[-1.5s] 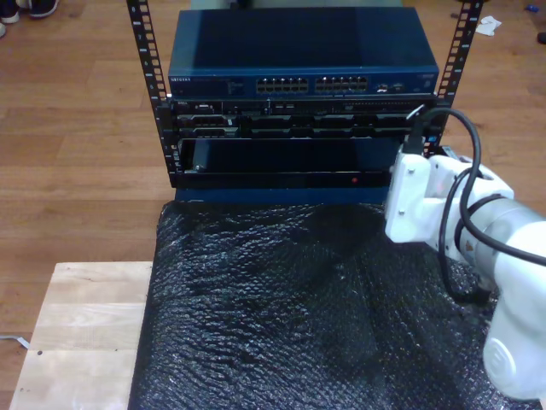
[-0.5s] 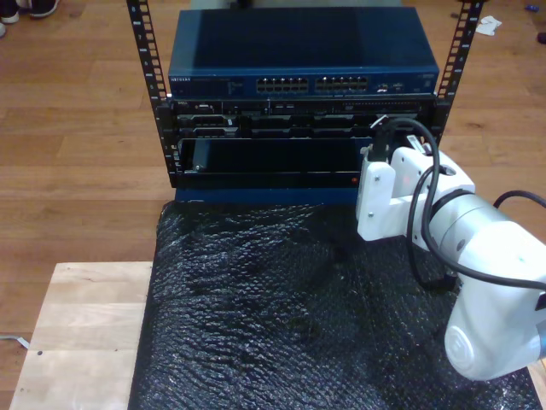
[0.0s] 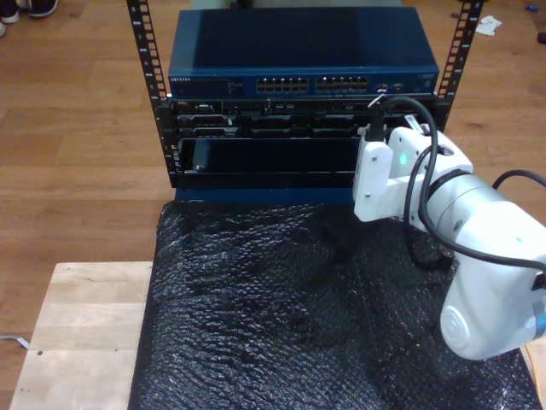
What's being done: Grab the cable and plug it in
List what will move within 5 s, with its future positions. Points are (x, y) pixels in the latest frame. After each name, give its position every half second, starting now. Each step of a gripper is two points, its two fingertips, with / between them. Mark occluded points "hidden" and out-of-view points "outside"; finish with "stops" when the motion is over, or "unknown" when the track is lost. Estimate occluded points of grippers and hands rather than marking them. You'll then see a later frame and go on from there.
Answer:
yellow ethernet cable: (467, 239) (463, 232) (458, 225) (454, 219) (452, 217) (451, 216) (449, 211) (445, 210) stops
robot's right gripper: (379, 139)/(380, 133) (377, 134)/(378, 127) (370, 124)/(371, 118) (369, 119)/(370, 113) (367, 119)/(368, 114) (370, 116)/(371, 111) (377, 103)/(377, 98) (370, 101)/(371, 97) stops

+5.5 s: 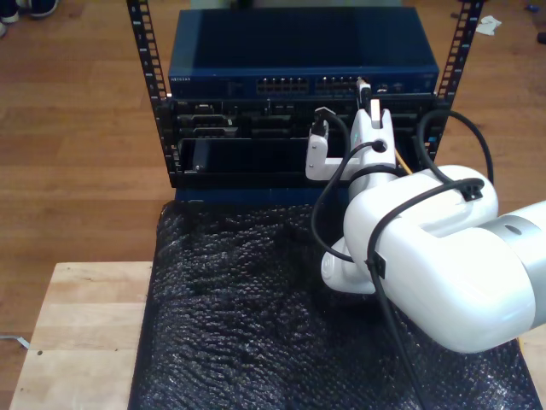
robot's right gripper: (367, 97)/(367, 93) (368, 96)/(369, 92) (370, 95)/(370, 90) (370, 92)/(371, 88) (373, 94)/(373, 89) (372, 98)/(373, 93) (369, 89)/(370, 84) (366, 92)/(366, 87) (366, 86)/(367, 82) (357, 104)/(360, 85) (375, 129)/(379, 99)

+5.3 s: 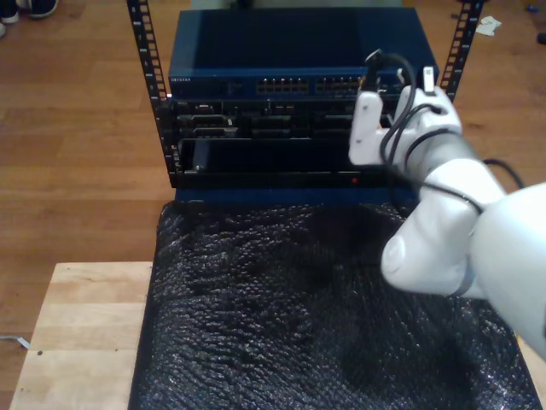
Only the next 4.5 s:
robot's right gripper: (403, 115)/(410, 79) (471, 145)/(474, 95) outside outside outside outside outside outside outside outside

